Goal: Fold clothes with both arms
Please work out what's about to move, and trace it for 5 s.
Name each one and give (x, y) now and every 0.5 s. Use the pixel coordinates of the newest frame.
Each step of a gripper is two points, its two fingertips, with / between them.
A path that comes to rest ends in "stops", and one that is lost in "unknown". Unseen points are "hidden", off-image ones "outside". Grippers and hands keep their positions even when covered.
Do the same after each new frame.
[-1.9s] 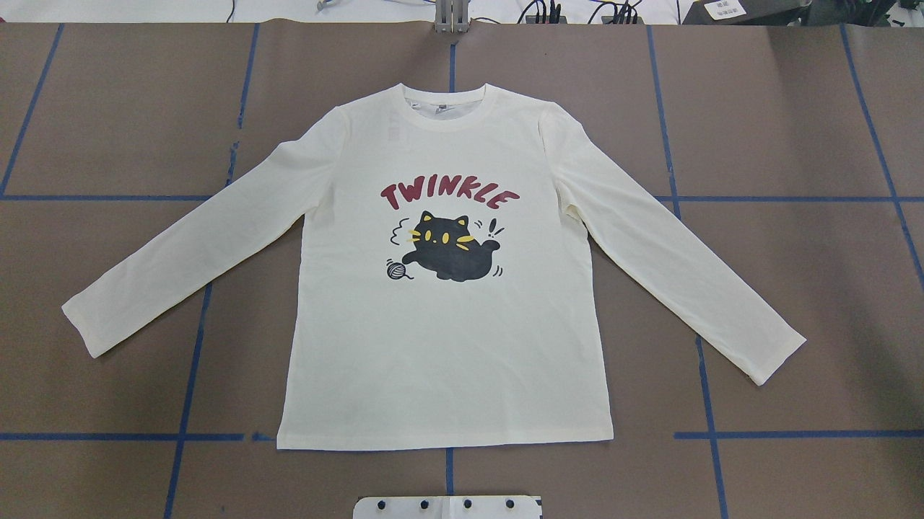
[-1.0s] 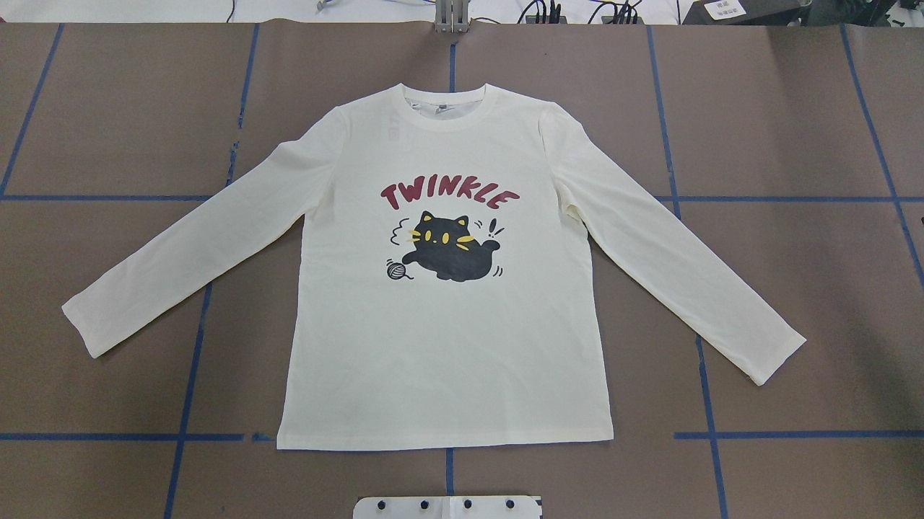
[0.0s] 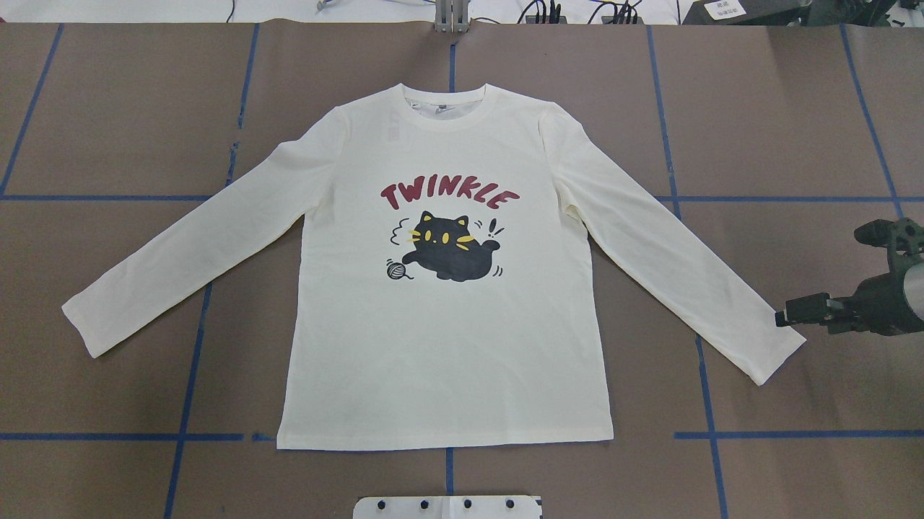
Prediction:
white long-sleeve shirt: (443, 270) (443, 270) (443, 270) (443, 270) (439, 269) (428, 267) (415, 268) stops
robot's left gripper: outside outside outside outside outside outside outside outside outside outside/(22, 236) (19, 279)/(65, 279)
robot's right gripper: (777, 320)/(826, 326) (775, 334)/(820, 345) (779, 337)/(815, 346) (783, 338)/(788, 340) (740, 312)/(741, 312) (593, 213)/(593, 214) (391, 162)/(392, 162) (276, 219)/(279, 220) (235, 208)/(283, 233) (311, 167)/(367, 202) (408, 148)/(459, 187)

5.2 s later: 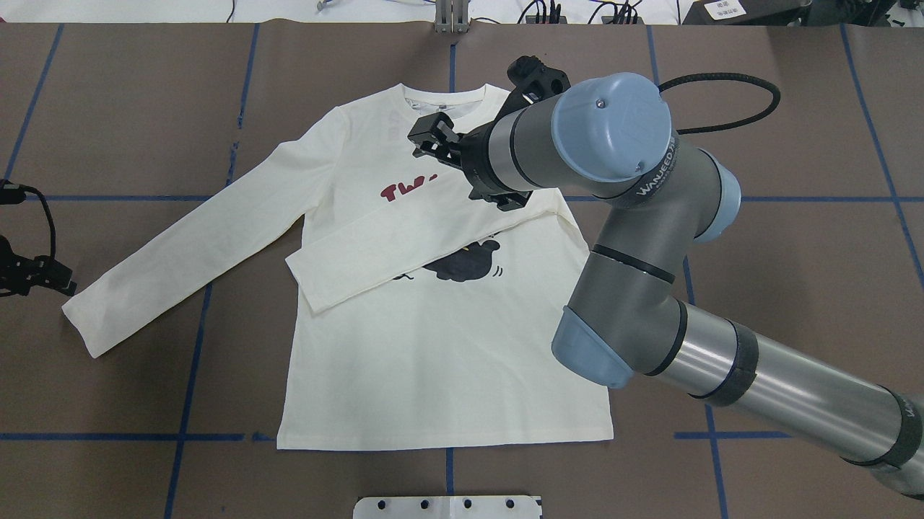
white long-sleeve shirt: (413, 270) (413, 270) (413, 270) (413, 270) (422, 270) (435, 270) (438, 271) stops
robot's left gripper: (31, 290)/(72, 291) (45, 300)/(81, 301) (58, 308)/(87, 309) (84, 306)/(86, 306) (163, 275)/(164, 275) (351, 162)/(352, 161) (531, 166)/(532, 166) (568, 187)/(570, 187) (585, 214)/(587, 214) (563, 196)/(587, 188) (443, 186)/(472, 176)
robot's right gripper: (419, 152)/(470, 190) (426, 155)/(477, 194) (425, 156)/(476, 194) (425, 155)/(476, 194) (458, 149)/(508, 189) (550, 119)/(597, 163) (614, 94)/(662, 138) (622, 94)/(669, 138) (622, 95)/(669, 138) (610, 105)/(657, 148) (578, 184)/(627, 224)

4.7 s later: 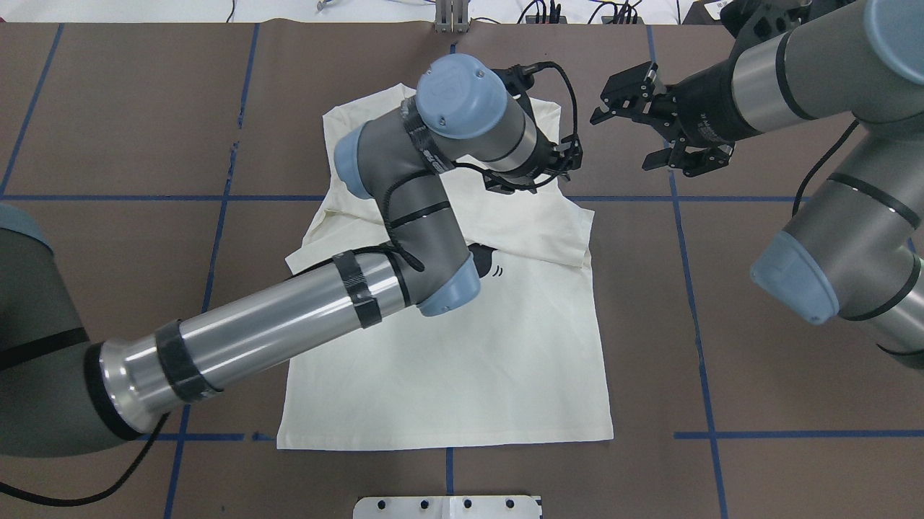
robot's left gripper: (535, 187)/(564, 176) (411, 186)/(440, 176) (331, 206)/(360, 197) (315, 215)/(350, 204) (317, 217)/(352, 204) (318, 215)/(354, 203) (300, 229)/(341, 211) (269, 350)/(315, 328) (268, 412)/(312, 391) (271, 432)/(310, 415) (267, 445)/(299, 432)
robot's right gripper: (594, 121)/(642, 163) (571, 227)/(620, 264) (550, 353)/(602, 379) (564, 411)/(613, 436) (583, 417)/(624, 438) (604, 430)/(607, 431) (597, 430)/(599, 430) (604, 421)/(605, 422) stops

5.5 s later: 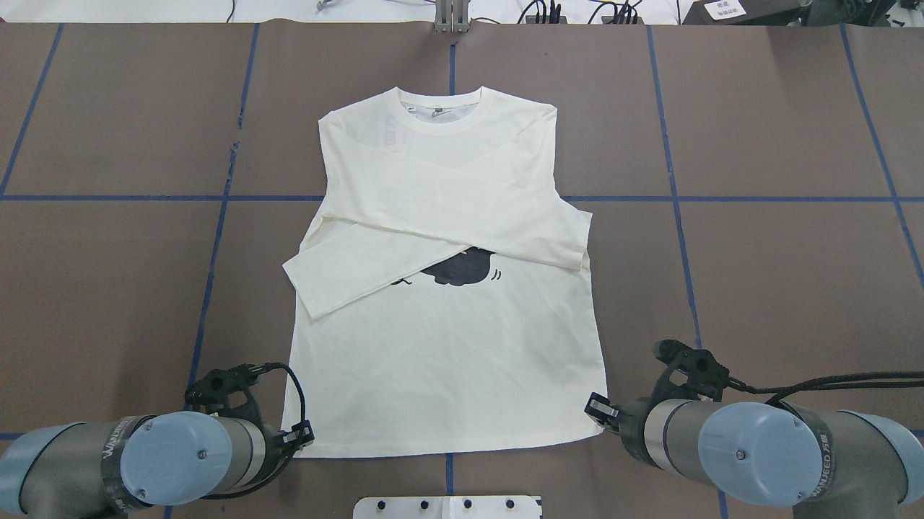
white long-sleeve shirt: (442, 280) (442, 280) (442, 282) (443, 295) (446, 298) (444, 255) (443, 224) (443, 209) (442, 201) stops
robot's left gripper: (269, 454)/(300, 441) (272, 455)/(299, 444) (287, 460)/(288, 459) (282, 465)/(283, 465) (285, 458)/(286, 457) (294, 325)/(295, 324) (290, 225)/(290, 225) (290, 189)/(291, 189) (300, 148)/(301, 148) (302, 142)/(303, 142) (297, 142)/(314, 136)
robot's right gripper: (603, 420)/(604, 420) (602, 420)/(603, 420) (600, 419)/(602, 420) (611, 439)/(612, 440) (617, 436)/(618, 437) (605, 326)/(606, 326) (601, 196)/(602, 197) (585, 156)/(586, 156) (581, 146)/(582, 147) (582, 145)/(583, 146) (570, 137)/(583, 143)

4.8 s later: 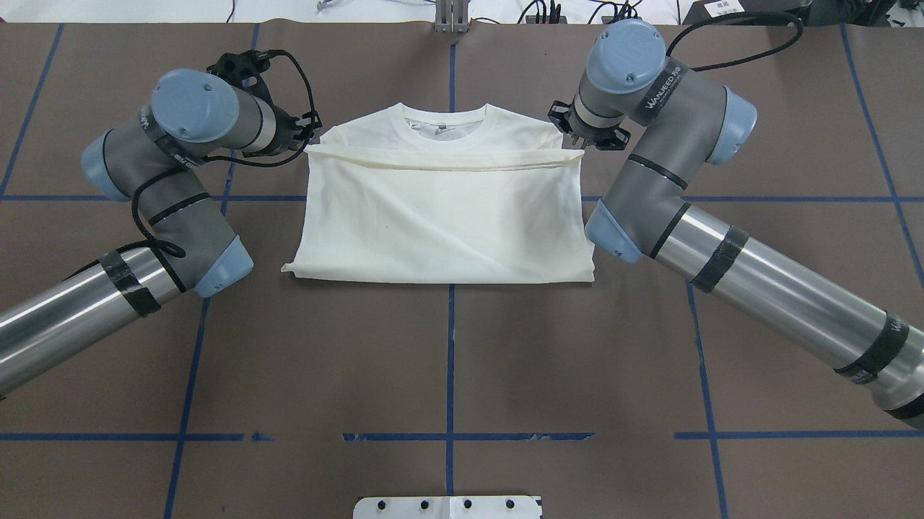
white long-sleeve shirt: (443, 200) (443, 200) (443, 200) (443, 200) (443, 200) (444, 202) (448, 206) (500, 295) (530, 375) stops
robot's left gripper: (301, 143)/(307, 141) (301, 135)/(321, 127) (294, 134)/(317, 124) (294, 131)/(317, 122) (294, 126)/(317, 116) (290, 122)/(312, 113) (287, 117)/(308, 108) (291, 115)/(313, 105) (304, 127)/(327, 117) (314, 195)/(338, 180) (342, 306)/(365, 291)
robot's right gripper: (576, 141)/(581, 143) (564, 155)/(586, 165) (588, 241)/(614, 256) (580, 262)/(609, 281) (571, 257)/(599, 277) (580, 267)/(587, 273) (588, 281)/(589, 282) (593, 424)/(594, 424) (586, 505)/(603, 515) (569, 391)/(623, 432) (574, 274)/(621, 322)

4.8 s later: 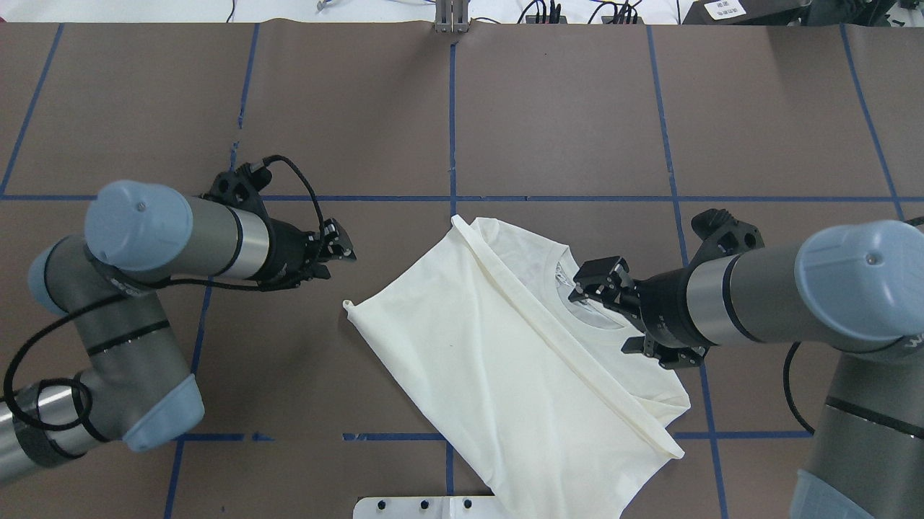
white long-sleeve shirt: (530, 375) (530, 375) (523, 369) (484, 335) (447, 276) (426, 232) stops
robot's left gripper: (329, 269)/(353, 253) (352, 325)/(375, 311) (357, 320)/(367, 314) (336, 246)/(338, 244) (360, 139)/(362, 138) (355, 88)/(357, 86) (320, 104)/(337, 93) (307, 110)/(324, 99) stops
robot's right gripper: (573, 300)/(622, 346) (573, 268)/(619, 316) (572, 267)/(618, 315) (567, 264)/(614, 311) (545, 251)/(590, 299) (512, 261)/(556, 306) (471, 307)/(524, 331) (443, 326)/(500, 326) (440, 333)/(494, 323) (464, 339)/(515, 323) (541, 341)/(591, 319)

